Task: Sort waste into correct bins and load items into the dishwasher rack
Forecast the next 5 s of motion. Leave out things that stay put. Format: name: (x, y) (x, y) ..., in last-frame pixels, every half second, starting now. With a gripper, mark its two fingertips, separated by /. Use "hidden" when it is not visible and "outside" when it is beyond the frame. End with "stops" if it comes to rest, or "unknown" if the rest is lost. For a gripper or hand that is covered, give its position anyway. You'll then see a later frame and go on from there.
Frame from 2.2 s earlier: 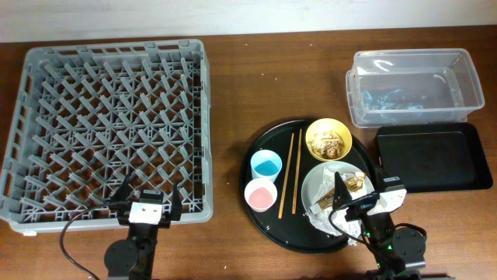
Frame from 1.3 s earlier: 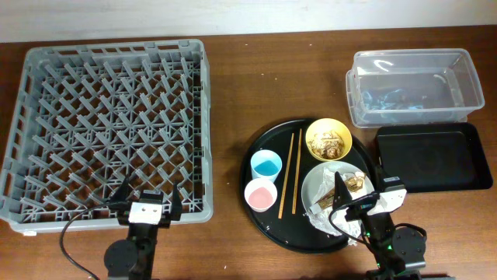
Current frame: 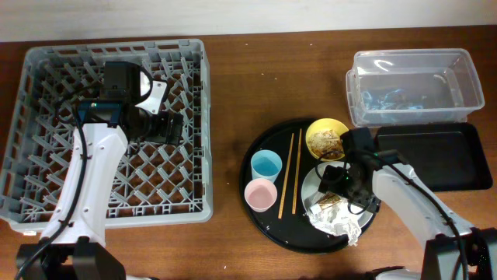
gold wrapper: (340, 192) hidden (381, 83) stops
crumpled white napkin: (335, 207) (374, 137) (394, 95) (392, 100) stops
yellow bowl: (328, 140) (328, 140) (328, 140) (328, 140) (327, 140) (377, 131) (411, 138) (424, 136) (438, 128) (416, 129) (331, 132)
food scraps: (327, 145) (327, 145) (327, 145) (327, 145) (326, 146) (377, 137) (416, 155) (421, 166) stops
white plate: (339, 197) (339, 197) (339, 197) (339, 197) (339, 197) (333, 203) (328, 207) stops
robot's right gripper: (326, 189)/(360, 203) (345, 170)/(345, 170) (402, 61)/(434, 81) (325, 141)/(352, 147) (298, 146)/(303, 145) (335, 125)/(335, 125) (400, 134)/(400, 134) (435, 124)/(435, 124) (439, 121)/(439, 121) (428, 112)/(428, 112) (305, 135)/(305, 135)

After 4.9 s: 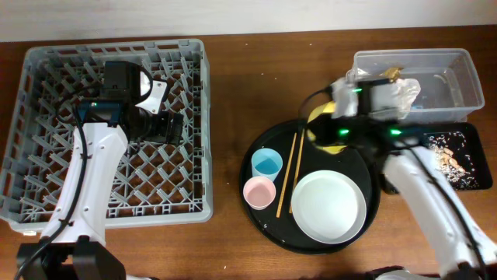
yellow bowl: (332, 128) (326, 149) stops
blue cup: (266, 164) (266, 164) (266, 164) (266, 164) (266, 164) (266, 164) (266, 164) (266, 164) (268, 164) (291, 106) (263, 75)
pink cup: (259, 192) (259, 192) (259, 192) (259, 192) (259, 192) (259, 192) (259, 192) (259, 192) (259, 192) (281, 219) (281, 219)
robot's left gripper: (142, 126)/(180, 131) (142, 126)/(180, 131) (141, 126)/(180, 131) (173, 112)/(205, 119) (172, 98)/(201, 99) (196, 110)/(225, 113) (220, 129)/(249, 133) (215, 136)/(246, 141) (205, 129)/(236, 133) (228, 116)/(252, 118) (238, 93)/(236, 100)
robot's right gripper: (309, 127)/(310, 127) (301, 151)/(317, 149) (276, 125)/(298, 124) (275, 135)/(295, 135) (280, 146)/(293, 148) (276, 146)/(292, 147) (276, 146)/(291, 147) (278, 150)/(293, 152) (278, 168)/(283, 168) (306, 108)/(306, 108) (277, 75)/(277, 75)

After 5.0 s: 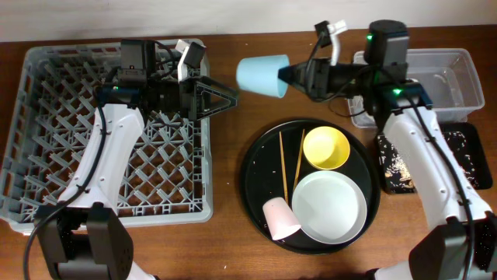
blue cup: (263, 75) (227, 93) (213, 84) (183, 117) (176, 148) (182, 148) (183, 153) stops
pink cup: (281, 219) (281, 219) (281, 219) (281, 219) (281, 219) (281, 219) (281, 218) (282, 217) (282, 217) (282, 210) (276, 195)
robot's left gripper: (238, 93)/(236, 100) (236, 92)/(233, 97) (220, 86)/(218, 90) (154, 110)/(178, 110) (163, 151)/(187, 153) (163, 146)/(194, 149) (170, 104)/(202, 106) (187, 98)/(221, 103) stops
robot's right gripper: (277, 75)/(277, 75) (242, 89)/(242, 89) (262, 81)/(278, 80) (300, 107)/(327, 113) (301, 107)/(329, 114) (301, 109)/(329, 116) (302, 180)/(327, 183) (289, 228)/(310, 226) (297, 225)/(318, 223) (292, 234)/(317, 232) (289, 179)/(312, 182)

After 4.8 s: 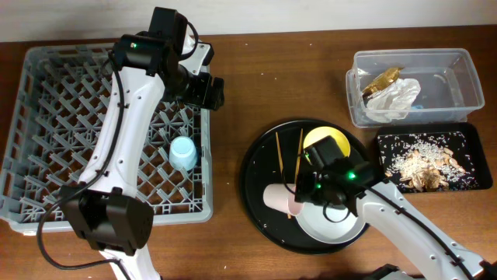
pink cup: (283, 199) (266, 189) (266, 184) (272, 183) (274, 184) (283, 175) (289, 92) (257, 73) (239, 71) (242, 69) (245, 69)
wooden chopstick: (283, 175) (283, 175) (283, 175) (283, 175) (283, 175) (292, 174) (297, 173) stops
robot's left gripper: (187, 96)/(222, 101) (187, 95)/(222, 101) (186, 95)/(223, 100) (187, 92)/(223, 98) (187, 92)/(223, 98) (187, 92)/(223, 99) (212, 92)/(241, 97) (236, 71)/(239, 78) (239, 67)/(241, 77) stops
robot's right gripper: (298, 191)/(322, 195) (279, 173)/(299, 168) (265, 154)/(283, 157) (268, 170)/(288, 173) (265, 171)/(286, 160) (275, 186)/(283, 182) (282, 96)/(282, 96) (258, 73)/(258, 73) (240, 77)/(240, 77) (244, 75)/(244, 75) (246, 77)/(244, 70)

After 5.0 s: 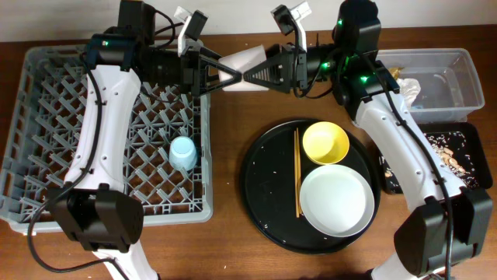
yellow bowl: (325, 143) (325, 143) (325, 143) (325, 143) (325, 143) (282, 109) (227, 67) (192, 46) (186, 55) (181, 65) (171, 64)
pink cup: (245, 69) (225, 85) (206, 100) (187, 115) (187, 115) (187, 115) (187, 115) (187, 115) hidden hidden hidden
robot's left gripper: (238, 67)/(239, 75) (216, 80)/(230, 83) (157, 105)/(181, 109) (167, 107)/(203, 115) (256, 94)/(288, 110) (311, 132)/(319, 137) (297, 103)/(297, 103) (131, 40)/(131, 40) (146, 54)/(146, 54) (162, 53)/(162, 53) (158, 49)/(158, 49)
robot's right gripper: (246, 77)/(244, 70) (294, 63)/(303, 71) (298, 101)/(329, 109) (300, 104)/(331, 112) (384, 103)/(415, 124) (399, 112)/(432, 136) stops

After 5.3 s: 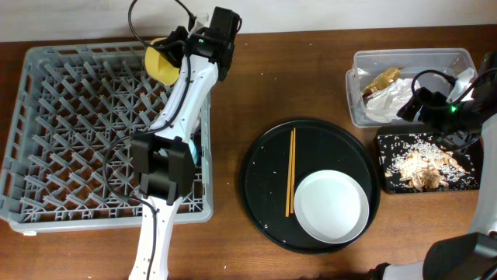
yellow bowl: (164, 61) (166, 57) (168, 61) (174, 68) (179, 75) (181, 79) stops
white plate: (332, 207) (332, 207) (332, 207) (332, 207) (332, 207) (332, 207) (332, 207) (332, 207) (333, 181) (226, 102) (116, 40)
robot's left gripper: (156, 46)/(156, 46) (150, 43)/(150, 43) (166, 39)/(166, 39) (162, 48)/(162, 48) (175, 37)/(190, 64) (265, 66)/(295, 88) (294, 153)/(312, 170) (305, 178)/(310, 183) (307, 181)/(307, 181) (171, 50)/(171, 50) (82, 42)/(82, 42)

